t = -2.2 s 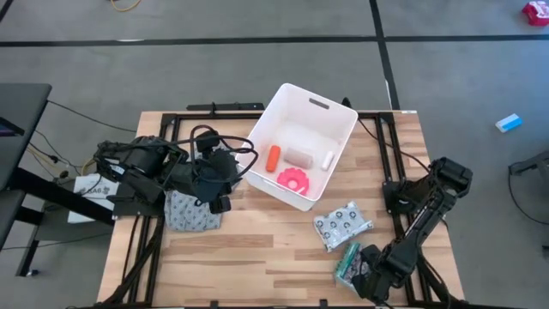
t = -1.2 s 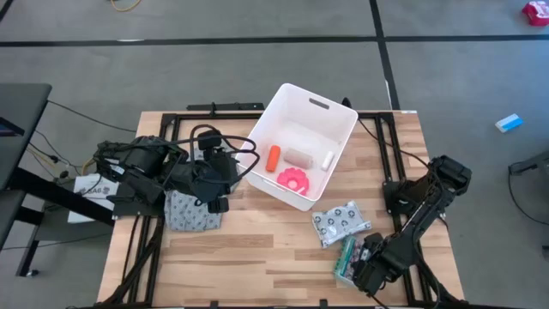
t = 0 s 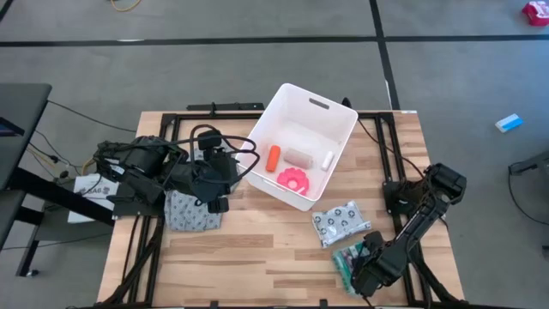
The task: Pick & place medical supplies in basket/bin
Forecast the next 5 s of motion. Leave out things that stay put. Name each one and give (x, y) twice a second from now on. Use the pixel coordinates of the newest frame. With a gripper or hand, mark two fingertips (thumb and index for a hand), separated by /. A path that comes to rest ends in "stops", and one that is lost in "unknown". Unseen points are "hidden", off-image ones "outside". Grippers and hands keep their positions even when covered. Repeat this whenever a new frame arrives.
teal plastic first aid box: (354, 268) (353, 268) (353, 266) (351, 267) (351, 267) (339, 267) (337, 263) (321, 260) (294, 247) (277, 211) (289, 182)
small black cover: (374, 239) (374, 239) (377, 235) (374, 239) (374, 240) (366, 241) (362, 238) (349, 236) (334, 224) (336, 194) hidden
robot's right gripper: (377, 264)/(392, 260) (377, 264)/(391, 260) (375, 260)/(389, 255) (374, 264)/(388, 259) (372, 264)/(386, 259) (359, 262)/(372, 257) (359, 258)/(366, 255) (340, 252)/(341, 251) (312, 239)/(312, 239) (296, 190)/(296, 190) (317, 131)/(317, 131)

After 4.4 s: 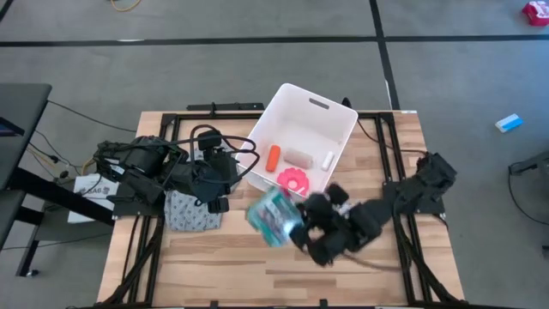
teal plastic first aid box: (274, 217) (287, 188) (299, 158) (303, 152) (308, 143) stops
small black cover: (336, 194) hidden hidden hidden hidden hidden hidden (368, 222) (349, 203) (349, 199) (349, 211)
robot's left gripper: (240, 163)/(241, 177) (240, 163)/(241, 177) (240, 163)/(241, 177) (240, 163)/(241, 177) (240, 163)/(242, 177) (239, 164)/(242, 178) (236, 181)/(238, 196) (231, 191)/(233, 205) stops
robot's right gripper: (297, 205)/(297, 204) (316, 134)/(316, 134) (319, 142)/(319, 142) (315, 141)/(318, 138) (306, 133)/(313, 127) (299, 180)/(304, 168) (330, 248)/(329, 231) (350, 243)/(353, 230) (346, 229)/(348, 217) (343, 224)/(344, 218) (334, 251)/(334, 251)

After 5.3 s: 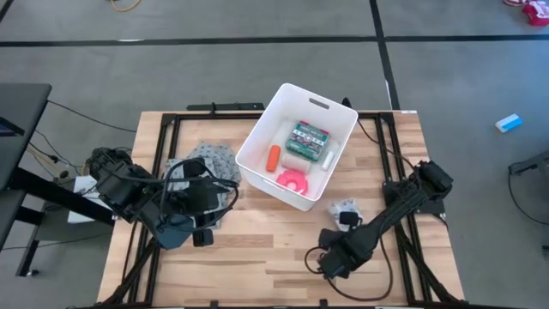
silver patterned pouch: (348, 222) (346, 223) (345, 223) (345, 222) (346, 219) (347, 216) (330, 232) (307, 237) (290, 220) (285, 176) (281, 142)
small black cover: (348, 218) (343, 232) (331, 248) (330, 249) (329, 248) (329, 247) hidden hidden (320, 251) stops
robot's left gripper: (230, 192)/(232, 207) (231, 192)/(233, 207) (240, 207)/(242, 221) (241, 205)/(242, 220) (240, 206)/(241, 221) (240, 206)/(241, 221) (240, 207)/(241, 222) (240, 207)/(241, 222) (243, 211)/(245, 226) (242, 213)/(243, 228) (237, 213)/(237, 228)
robot's right gripper: (341, 244)/(341, 244) (346, 252)/(348, 246) (349, 263)/(353, 249) (351, 250)/(353, 237) (348, 237)/(349, 225) (344, 235)/(347, 229) (336, 248)/(339, 242) (306, 267)/(309, 258) (295, 239)/(297, 232) (298, 151)/(300, 147) (293, 140)/(293, 140)

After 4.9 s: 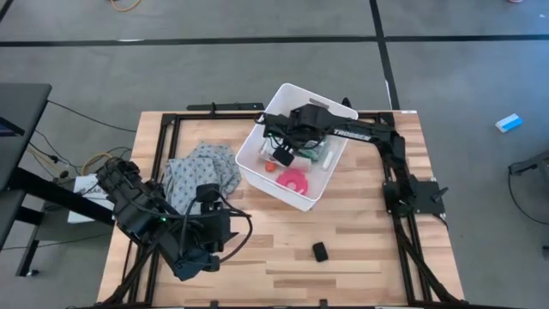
robot's left gripper: (239, 216)/(239, 231) (222, 170)/(224, 185) (179, 145)/(181, 159) (195, 177)/(193, 191) (190, 178)/(189, 191) (203, 190)/(202, 203) (209, 196)/(207, 207) stops
robot's right gripper: (293, 140)/(293, 140) (310, 136)/(310, 136) (344, 179)/(344, 179) (348, 208)/(348, 208) (354, 217)/(354, 217) stops

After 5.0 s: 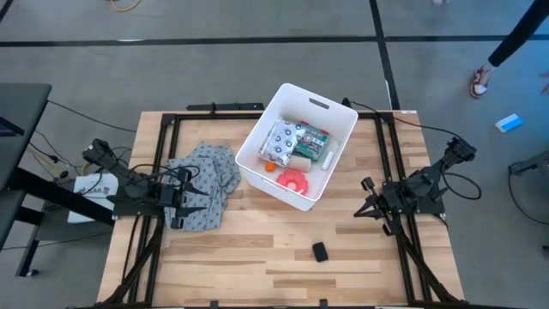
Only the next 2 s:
blue and white box: (509, 123) (509, 123) (513, 82) hidden hidden
human hand: (540, 76)/(540, 94) (504, 111)/(509, 125) (514, 77)/(514, 88) outside outside

